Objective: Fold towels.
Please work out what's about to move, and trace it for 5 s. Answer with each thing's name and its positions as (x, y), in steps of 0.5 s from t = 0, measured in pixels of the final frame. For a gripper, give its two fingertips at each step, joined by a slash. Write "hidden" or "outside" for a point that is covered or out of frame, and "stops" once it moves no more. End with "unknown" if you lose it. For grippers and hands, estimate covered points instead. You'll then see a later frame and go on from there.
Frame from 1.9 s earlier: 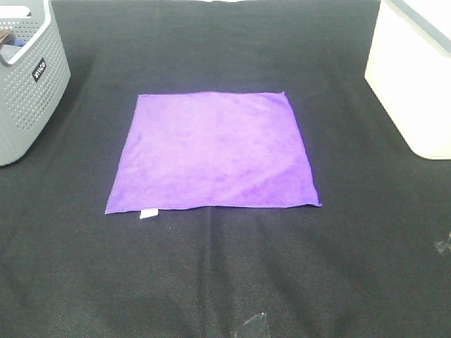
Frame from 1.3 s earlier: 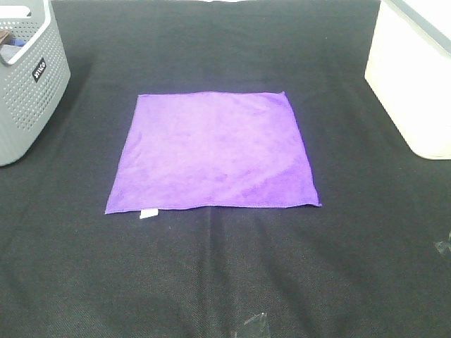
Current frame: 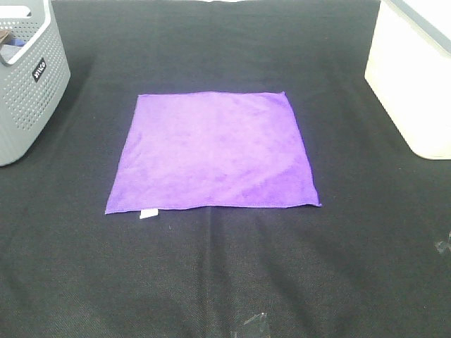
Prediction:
left gripper: outside outside outside outside outside outside (36, 138)/(0, 155) (57, 149)/(10, 168) (87, 167)/(40, 188) (106, 177)/(61, 196) (122, 183)/(77, 200)
right gripper: outside outside outside outside outside (369, 123)/(433, 133) (357, 104)/(408, 123) (349, 113)/(395, 134) (330, 142)/(370, 163) (319, 156)/(356, 177) (311, 164)/(345, 184)

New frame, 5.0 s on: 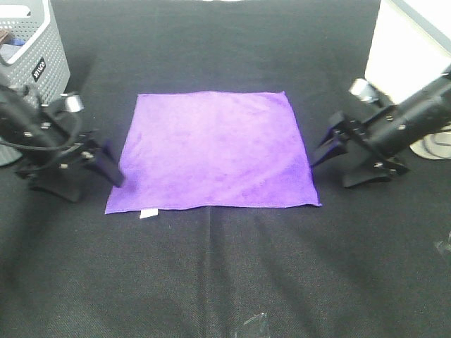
purple towel: (214, 152) (216, 152) (217, 153) (217, 156) (217, 159) (216, 150) (215, 139) (218, 129) (218, 131) (218, 135) (218, 135)
left gripper: (122, 183)/(77, 200) (165, 187)/(124, 196) (161, 190)/(131, 195) (146, 192)/(128, 196) (131, 195)/(124, 196) (143, 163)/(138, 164) (159, 126)/(154, 127) (165, 111)/(161, 112) (163, 113)/(157, 115) (160, 114)/(142, 118) (140, 119)/(112, 124)
right gripper: (311, 164)/(345, 184) (278, 181)/(311, 187) (279, 186)/(305, 188) (289, 189)/(307, 190) (300, 191)/(308, 191) (294, 160)/(301, 161) (287, 124)/(292, 125) (289, 107)/(293, 107) (288, 113)/(293, 113) (288, 111)/(305, 113) (297, 103)/(327, 104)

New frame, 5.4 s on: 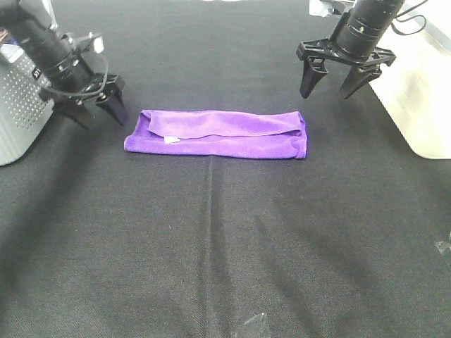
purple towel: (218, 135) (218, 135) (218, 135) (225, 135) (219, 135) (217, 134) (224, 132) (231, 131) (236, 132) (241, 133) (245, 134)
left gripper: (124, 123)/(87, 128) (133, 133)/(103, 141) (157, 127)/(127, 136) (178, 129)/(161, 132) (165, 130)/(155, 132) (168, 125)/(162, 127) (199, 115)/(193, 117) (230, 105)/(225, 108) (233, 86)/(228, 89) (230, 65)/(224, 67) outside
right gripper: (304, 96)/(344, 97) (302, 92)/(342, 93) (299, 90)/(339, 92) (298, 89)/(338, 92) (298, 86)/(338, 89) (305, 81)/(346, 85) (317, 77)/(363, 82) (330, 73)/(379, 78) (344, 53)/(396, 58) (359, 29)/(413, 34) (384, 28)/(442, 31)

